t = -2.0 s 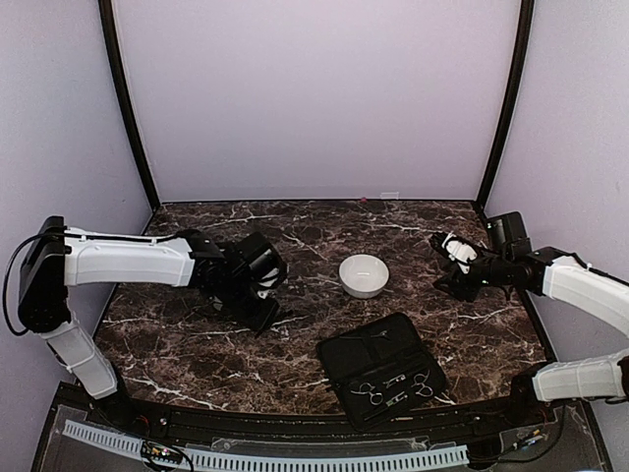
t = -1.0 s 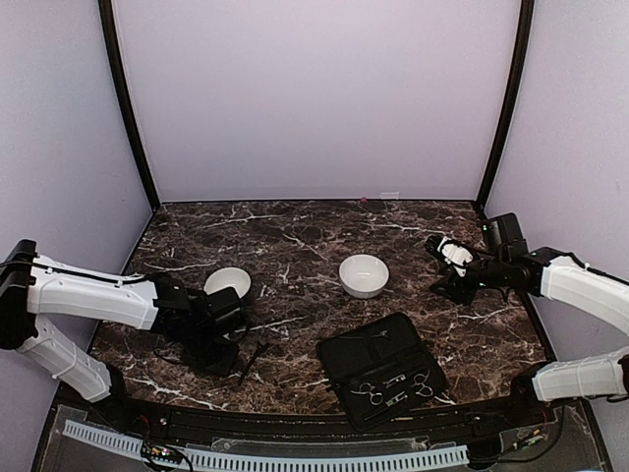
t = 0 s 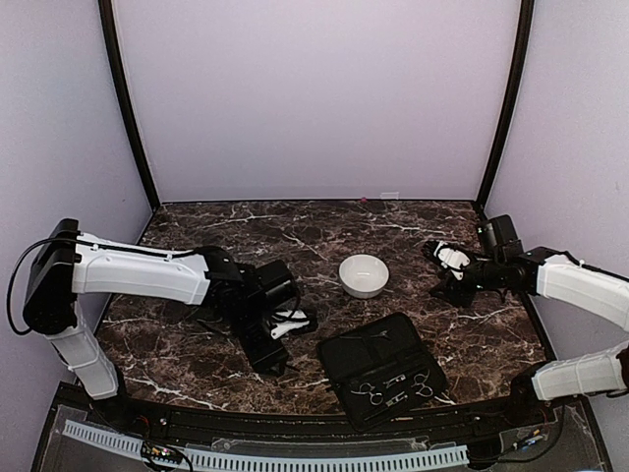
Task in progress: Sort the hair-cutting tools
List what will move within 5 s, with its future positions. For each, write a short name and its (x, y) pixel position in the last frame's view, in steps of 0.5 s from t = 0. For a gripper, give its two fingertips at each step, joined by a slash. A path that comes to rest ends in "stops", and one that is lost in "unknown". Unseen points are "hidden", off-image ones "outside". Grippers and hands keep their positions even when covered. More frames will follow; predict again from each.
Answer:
black hair clip: (279, 363) (279, 361) (280, 356) (294, 348) (331, 346) (343, 348) (343, 352) (348, 358) (354, 362) (359, 359) (367, 356)
robot's left gripper: (271, 359)/(281, 375) (267, 344)/(270, 359) (269, 353)/(270, 360) (271, 351)/(272, 353) (330, 353)/(331, 354) (343, 354)/(344, 355) (331, 359)/(332, 360) (334, 366)/(335, 367) (343, 370)/(344, 372) (352, 367)/(352, 368) (367, 359)/(368, 361)

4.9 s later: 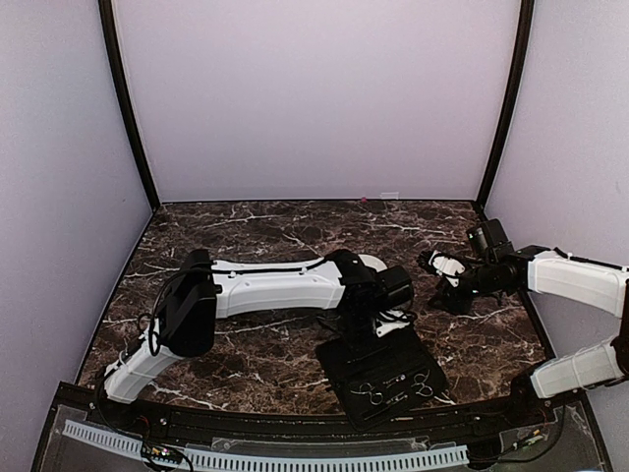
black zippered tool case: (381, 369) (381, 369) (381, 369) (381, 369) (381, 369) (381, 369) (380, 358) (380, 356) (381, 362) stops
robot's left gripper: (366, 360)/(367, 361) (360, 344)/(369, 359) (304, 308)/(322, 325) (305, 322)/(323, 329) (320, 329)/(331, 335) (328, 342)/(337, 347) (334, 332)/(337, 334) (342, 323)/(345, 328) (359, 361)/(361, 380) (361, 374)/(364, 399) (307, 320)/(327, 359)
robot's right gripper: (429, 304)/(437, 289) (429, 305)/(436, 290) (428, 306)/(436, 291) (428, 307)/(435, 292) (428, 307)/(435, 292) (428, 308)/(435, 293) (428, 308)/(435, 293) (429, 308)/(436, 292) (431, 308)/(439, 292) (423, 307)/(429, 291) (401, 349)/(399, 331)

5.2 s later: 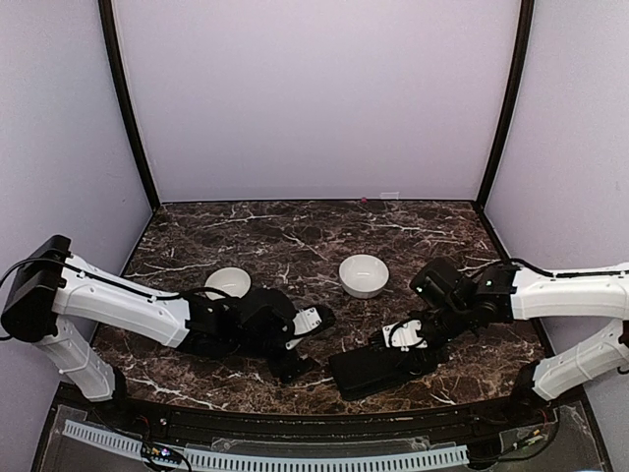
black zippered tool case: (384, 366) (384, 366) (384, 366) (384, 366) (384, 365) (383, 364) (383, 364) (370, 352) (360, 342) stops
robot's left gripper: (301, 334)/(318, 366) (312, 353)/(318, 368) (323, 359)/(325, 365) (328, 356)/(328, 357) (326, 353)/(327, 353) (322, 377)/(322, 378) (327, 381)/(327, 382) (299, 337)/(300, 338) (300, 336)/(300, 337) (298, 337)/(298, 338) (292, 341)/(293, 341)
robot's right gripper: (399, 366)/(395, 349) (397, 374)/(394, 358) (397, 375)/(393, 359) (388, 392)/(379, 366) (380, 383)/(374, 359) (375, 376)/(371, 353) (379, 377)/(375, 352) (406, 365)/(403, 337) (407, 373)/(404, 351) (374, 350)/(369, 325) (361, 363)/(356, 340)

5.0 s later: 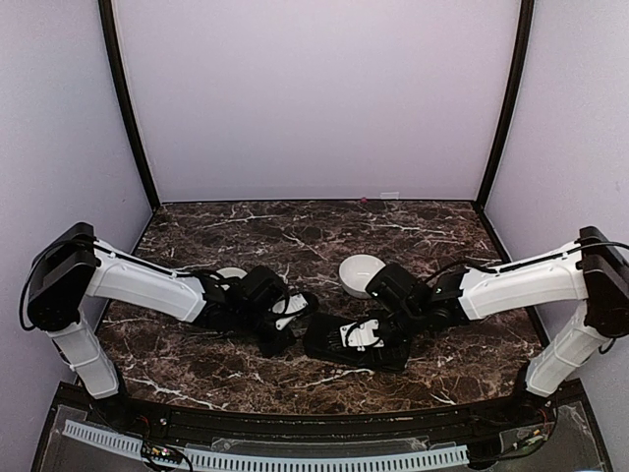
robot's left gripper: (292, 341)/(293, 341) (303, 365)/(303, 366) (307, 360)/(307, 361) (295, 339)/(295, 339) (294, 330)/(295, 331) (298, 326)/(299, 326) (296, 331)/(296, 332) (318, 353)/(319, 354) (308, 335)/(308, 336) (308, 326)/(309, 327) (309, 326)/(309, 327)
robot's right gripper: (361, 363)/(356, 340) (357, 364)/(353, 344) (375, 348)/(371, 324) (386, 347)/(384, 326) (369, 375)/(363, 354) (407, 377)/(388, 338) (391, 374)/(378, 340) (388, 376)/(377, 344) (376, 386)/(362, 344) (389, 366)/(381, 329) (380, 380)/(371, 354)

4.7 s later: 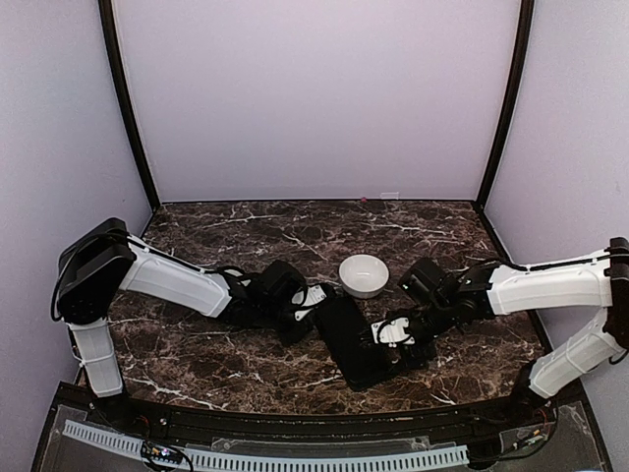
black zippered tool case: (355, 341) (355, 341) (355, 341) (352, 340) (345, 337) (337, 332) (333, 330) (332, 330) (330, 329) (328, 328) (319, 315)
plain white bowl: (364, 275) (364, 275) (364, 275) (365, 275) (368, 273) (371, 272) stops
robot's left gripper: (309, 326)/(309, 327) (309, 327)/(310, 328) (323, 362)/(323, 363) (332, 376)/(332, 377) (313, 353)/(313, 354) (298, 340)/(298, 341) (297, 341)/(297, 342) (283, 354)/(283, 355) (295, 371)/(295, 372) (286, 359)/(287, 359) (269, 331)/(269, 331)
robot's right gripper: (391, 372)/(382, 338) (378, 378)/(370, 354) (377, 378)/(370, 356) (378, 377)/(371, 356) (380, 383)/(371, 357) (375, 371)/(366, 342) (358, 358)/(346, 327) (352, 348)/(343, 323) (357, 349)/(349, 326) (357, 361)/(353, 336) (371, 332)/(369, 303)

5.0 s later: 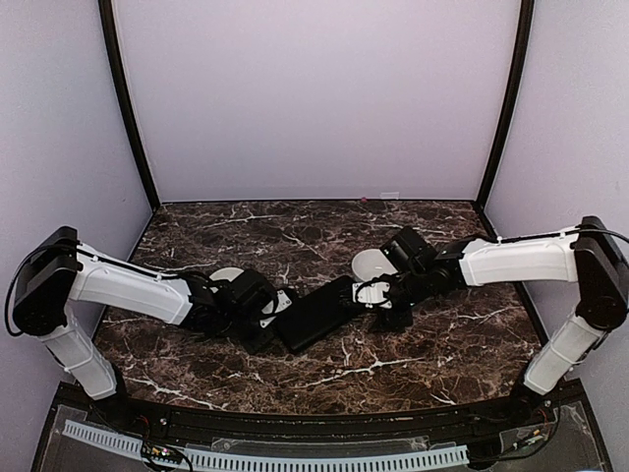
plain white bowl: (375, 269) (375, 269) (375, 267) (376, 261) stops
robot's left gripper: (269, 331)/(270, 332) (270, 330)/(270, 331) (271, 329)/(271, 330) (269, 328)/(270, 329) (267, 324)/(267, 325) (270, 318)/(270, 319) (273, 320)/(273, 321) (272, 321)/(273, 322) (266, 349)/(267, 349) (249, 333)/(277, 360) (178, 217)/(222, 226)
robot's right gripper: (370, 332)/(368, 304) (371, 328)/(371, 301) (366, 318)/(368, 292) (372, 307)/(377, 283) (369, 329)/(369, 305) (382, 349)/(376, 323) (358, 338)/(352, 309) (343, 343)/(337, 319) (342, 340)/(338, 318) (354, 329)/(352, 299) (407, 229)/(434, 200)

